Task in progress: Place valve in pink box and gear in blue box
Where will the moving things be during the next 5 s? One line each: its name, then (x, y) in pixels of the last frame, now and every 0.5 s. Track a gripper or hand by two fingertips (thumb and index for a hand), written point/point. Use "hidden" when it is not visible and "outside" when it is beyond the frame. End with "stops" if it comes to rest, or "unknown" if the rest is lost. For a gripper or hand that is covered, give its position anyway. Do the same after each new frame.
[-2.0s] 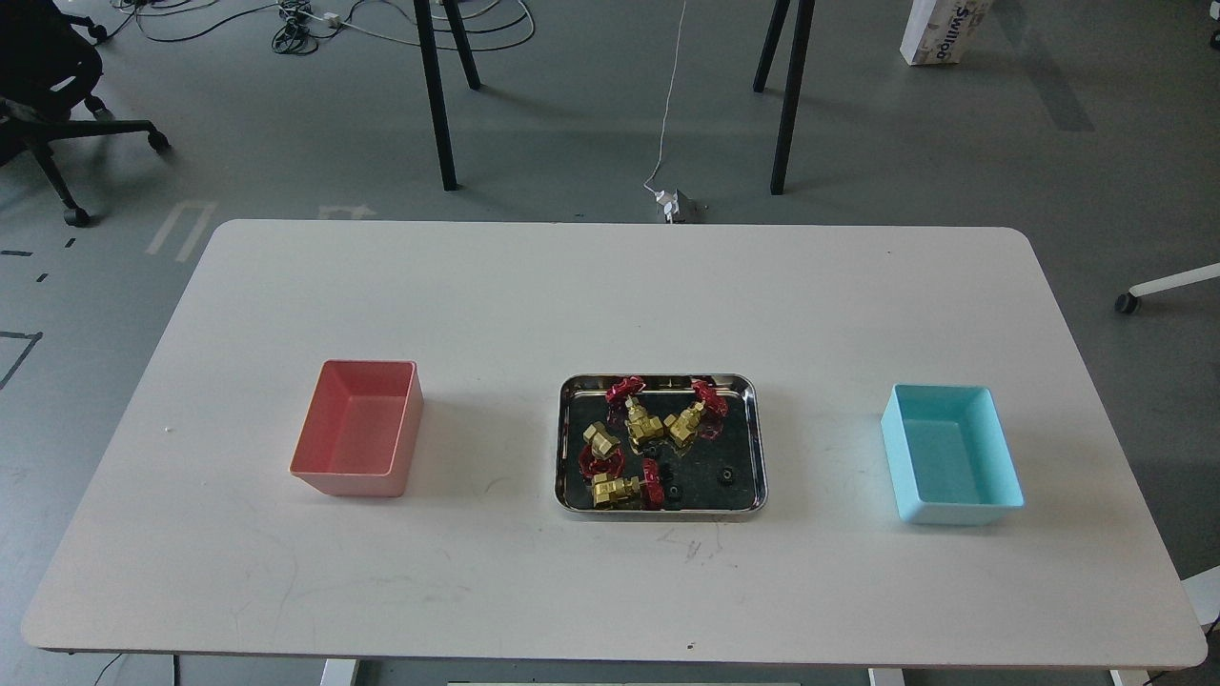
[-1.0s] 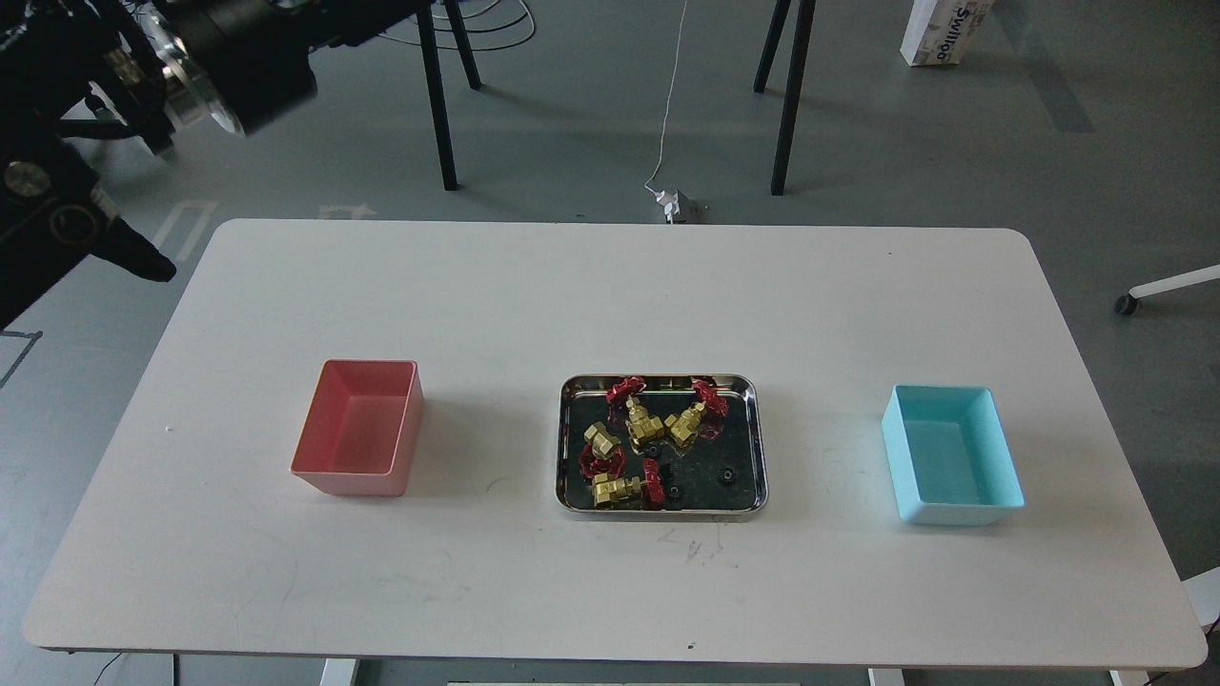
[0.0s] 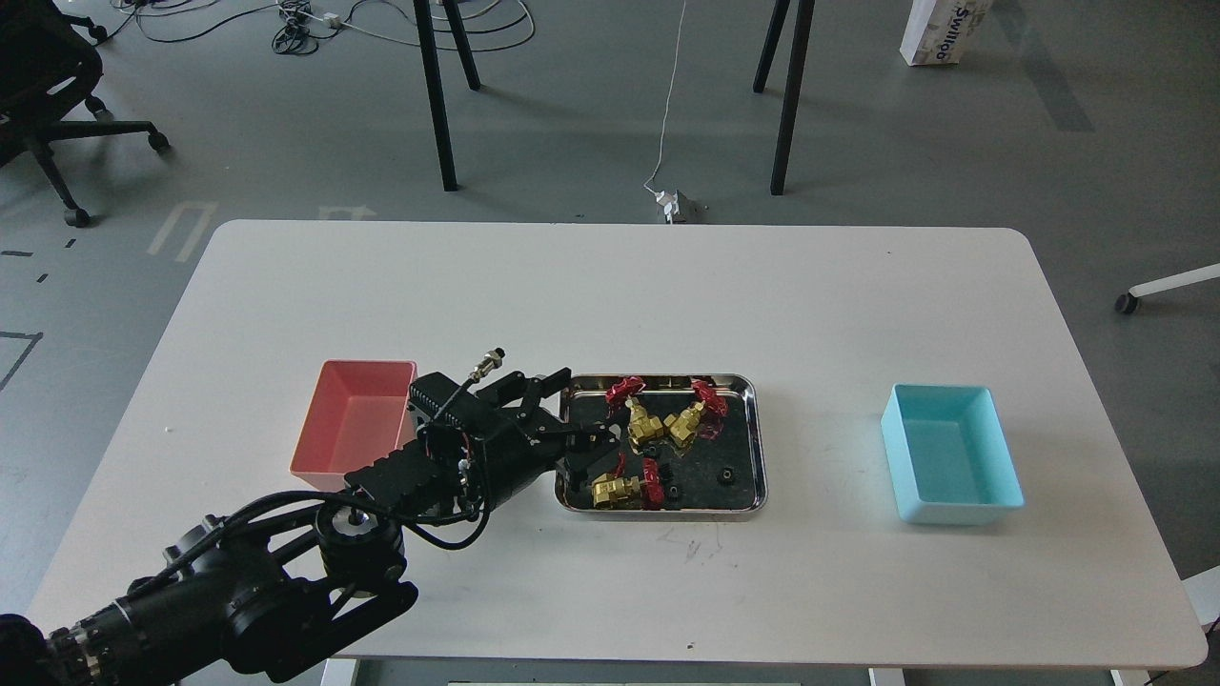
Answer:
brass valve with red handle: (602, 450) (602, 450) (602, 448) (544, 417) (445, 368) (350, 353) (356, 389) (366, 424) stops
left robot hand: (616, 436)/(568, 375) (626, 455)/(573, 401) (629, 469)/(589, 420) (569, 438)/(530, 396) (468, 374)/(431, 347) (371, 346)/(333, 332) (376, 384)/(341, 374) (381, 380)/(336, 369) outside outside outside
robot's left gripper: (621, 426)/(566, 392) (621, 444)/(566, 411) (630, 456)/(582, 426) (613, 444)/(604, 438) (564, 333)/(554, 327) (351, 346)/(338, 342) (362, 399)/(332, 391) (377, 394)/(324, 383) (233, 5)/(201, 64) outside outside
robot's right gripper: outside outside outside outside outside outside outside outside outside/(989, 16) (744, 367)/(803, 328) (707, 480)/(749, 425)

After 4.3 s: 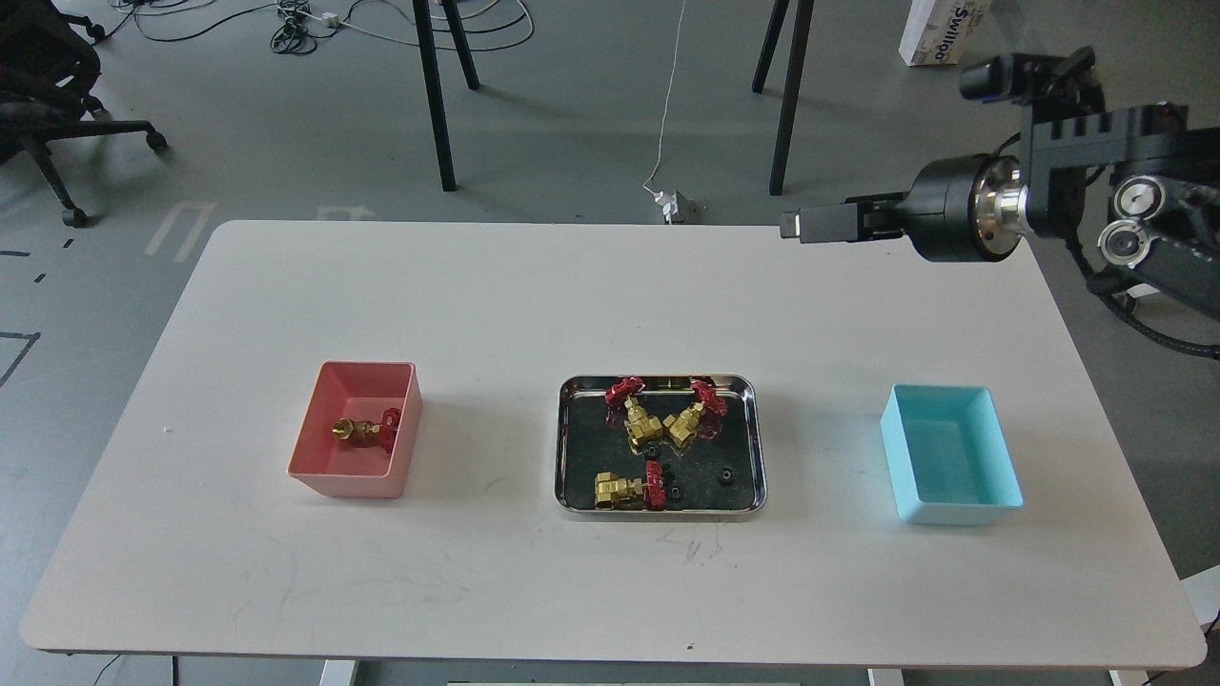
small black gear: (726, 476) hidden hidden hidden hidden hidden hidden hidden (686, 394) (859, 394) (955, 414)
robot's right gripper: (785, 218)/(851, 213) (712, 464)/(757, 408) (687, 497)/(723, 447) (700, 493)/(736, 446) (685, 498)/(712, 464) (695, 494)/(724, 459) (699, 494)/(726, 460) (715, 481)/(724, 469) (701, 453)/(701, 453) (861, 350)/(861, 349) (966, 425)/(989, 416)

